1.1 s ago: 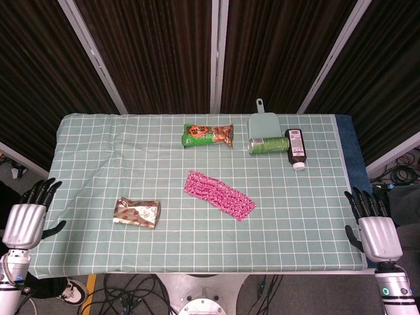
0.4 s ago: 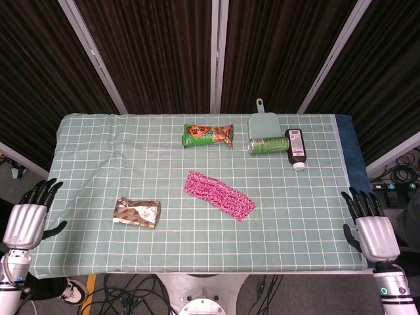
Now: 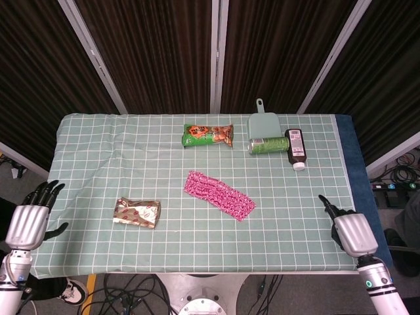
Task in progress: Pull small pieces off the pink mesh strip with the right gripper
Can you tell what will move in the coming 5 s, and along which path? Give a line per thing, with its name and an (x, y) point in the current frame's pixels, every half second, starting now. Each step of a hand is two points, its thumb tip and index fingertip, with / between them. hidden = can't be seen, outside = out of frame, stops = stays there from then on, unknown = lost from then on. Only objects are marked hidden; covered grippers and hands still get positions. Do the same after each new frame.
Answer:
pink patterned card: (243, 208) (243, 208) (243, 208) (243, 208) (246, 206) (257, 203) (271, 201) (276, 201) stops
left robot hand: (68, 224)/(64, 184) (61, 222)/(56, 183) (56, 222)/(49, 182) (53, 221)/(46, 181) (53, 221)/(46, 180) (54, 221)/(47, 180) (55, 220)/(48, 180) (56, 220)/(49, 180) (54, 219)/(46, 179) (51, 219)/(41, 179) (48, 219)/(39, 179)
right robot hand: (333, 226)/(320, 196) (297, 232)/(279, 208) (274, 227)/(258, 207) (262, 226)/(249, 208) (261, 224)/(249, 208) (271, 221)/(260, 205) (288, 219)/(277, 203) (296, 218)/(284, 202) (274, 217)/(260, 201) (267, 216)/(255, 198) (265, 217)/(254, 201)

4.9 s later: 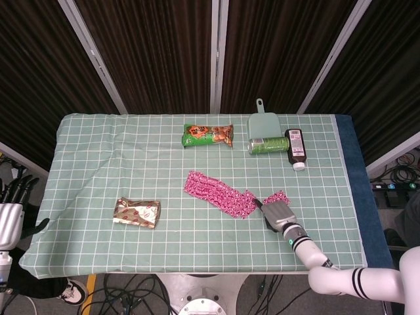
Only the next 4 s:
pink patterned card: (245, 205) (245, 208) (245, 208) (243, 212) (235, 221) (224, 228) (212, 232) (207, 236) (207, 236)
left robot hand: (49, 219)/(39, 179) (48, 219)/(38, 179) (48, 219)/(38, 178) (48, 218)/(38, 178) (47, 218)/(36, 177) (42, 217)/(29, 176) (35, 217)/(20, 175) stops
right robot hand: (265, 217)/(254, 200) (265, 223)/(253, 206) (265, 221)/(253, 204) (263, 224)/(251, 207) (255, 231)/(243, 215) (245, 238)/(231, 223) (234, 240)/(220, 226) (234, 233)/(221, 220) (253, 215)/(237, 197)

